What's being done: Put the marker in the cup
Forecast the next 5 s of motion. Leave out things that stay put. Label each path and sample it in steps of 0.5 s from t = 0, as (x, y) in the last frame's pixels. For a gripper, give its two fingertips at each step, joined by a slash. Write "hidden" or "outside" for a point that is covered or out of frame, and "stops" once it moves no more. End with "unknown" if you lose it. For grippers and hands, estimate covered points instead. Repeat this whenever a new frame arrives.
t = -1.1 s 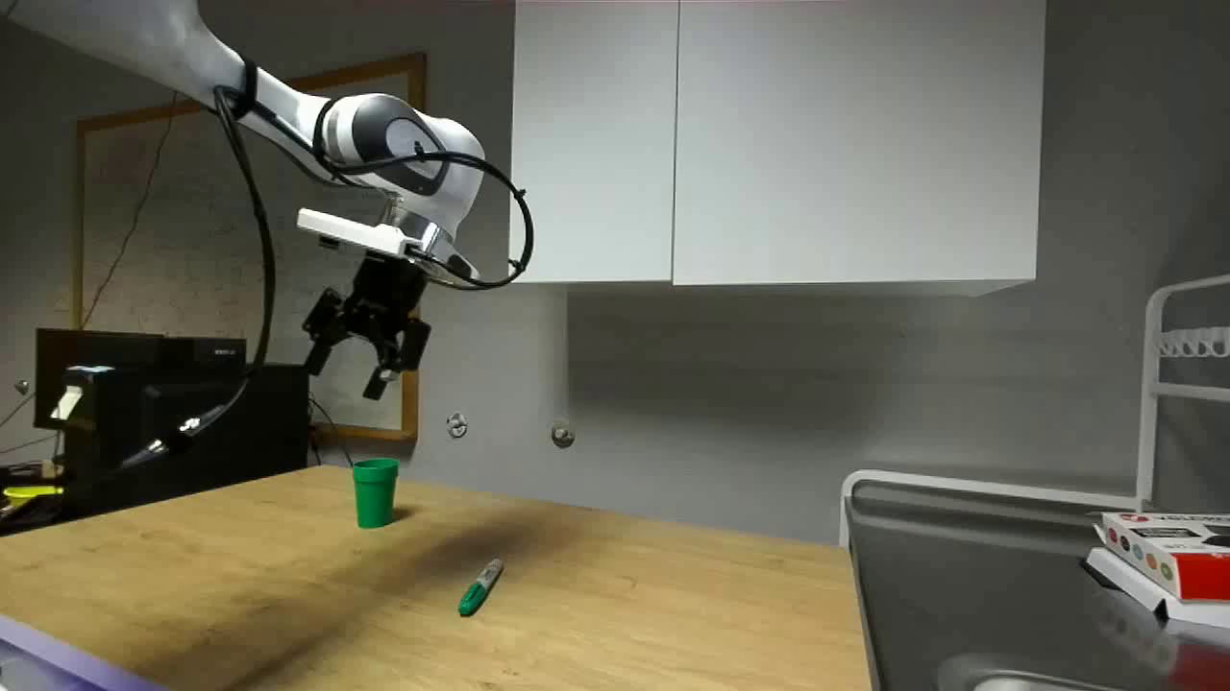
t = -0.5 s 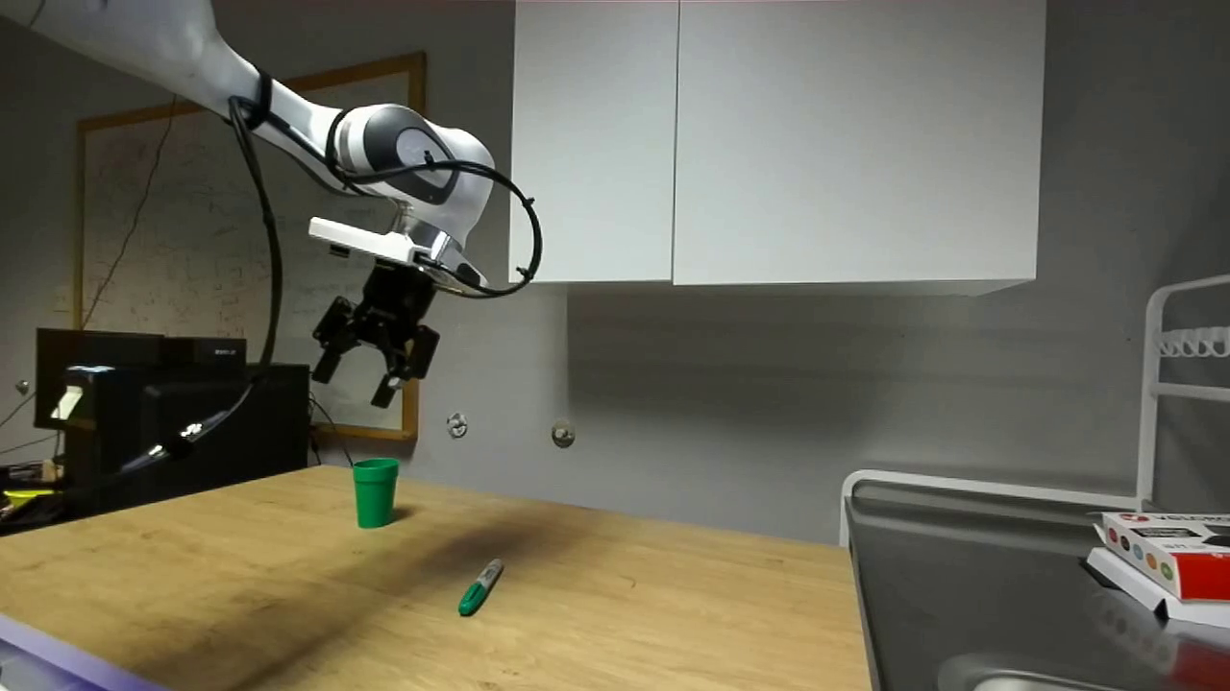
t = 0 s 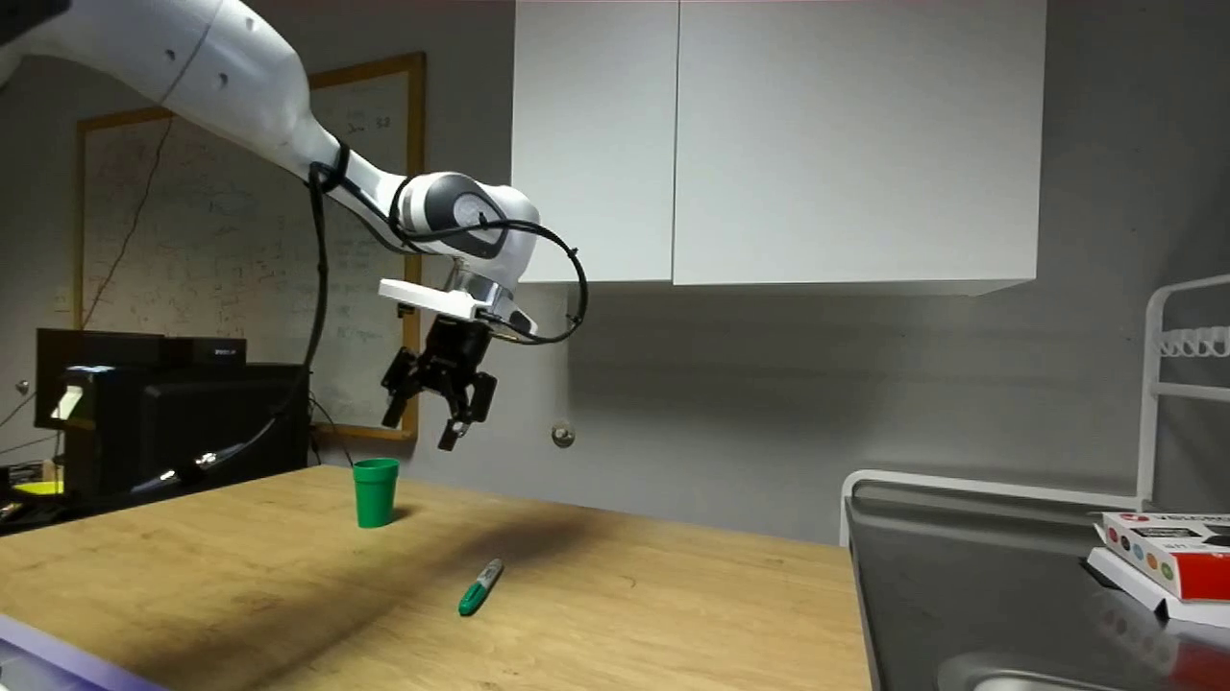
green-capped marker: (480, 587) (480, 587) (480, 587) (480, 587) (480, 587) (480, 587) (481, 587) (485, 587) (489, 542) (493, 475) (473, 429)
gripper: (442, 449)/(390, 428) (490, 499)/(437, 480) (513, 526)/(461, 510) (509, 560)/(456, 541) (508, 574)/(453, 556) (501, 588)/(443, 573) (503, 595)/(463, 584) (498, 593)/(483, 589) (506, 578)/(491, 574) (510, 493)/(498, 488) (488, 404)/(480, 399)

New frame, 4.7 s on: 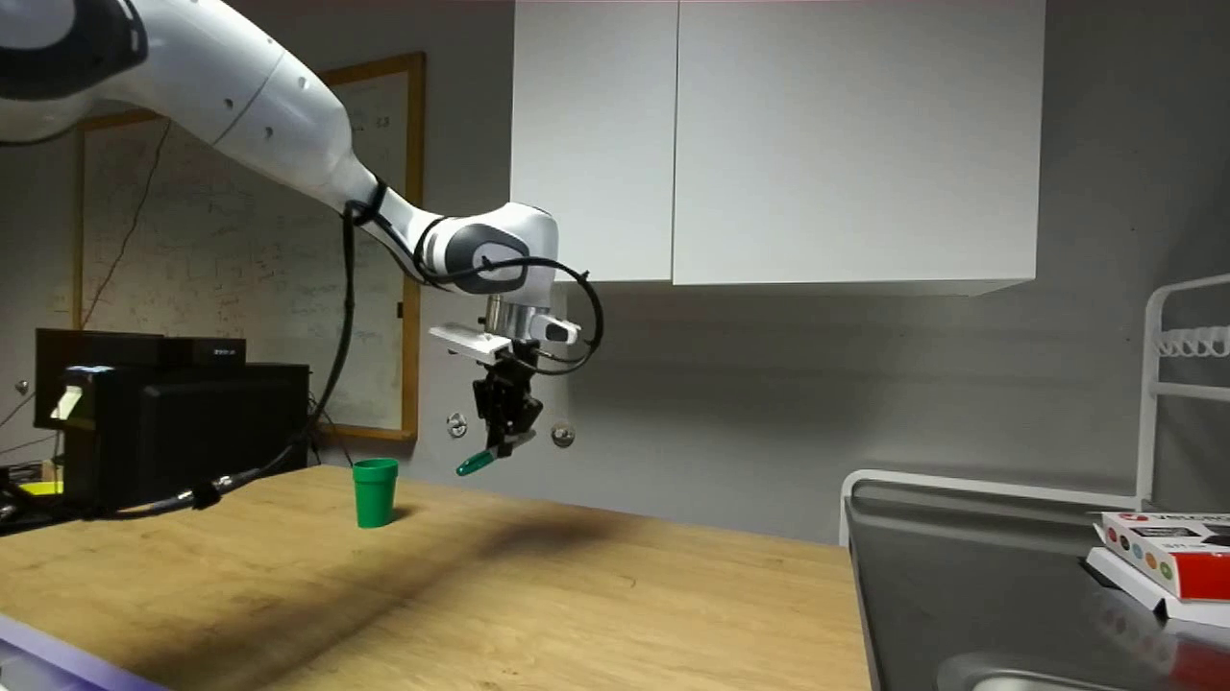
green-capped marker: (494, 453) (463, 418) (432, 382) (418, 399) (404, 416) (391, 433) (402, 445) (398, 452) (394, 459) (384, 472) (379, 480)
gripper: (504, 459)/(494, 454) (476, 388)/(469, 383) (437, 385)/(431, 380) (394, 405)/(387, 401) (389, 421)/(383, 417) (396, 435)/(390, 431) (408, 444)/(402, 440) (413, 443)/(406, 439) (414, 444)/(397, 436) (410, 444)/(385, 434) (375, 441)/(347, 433)

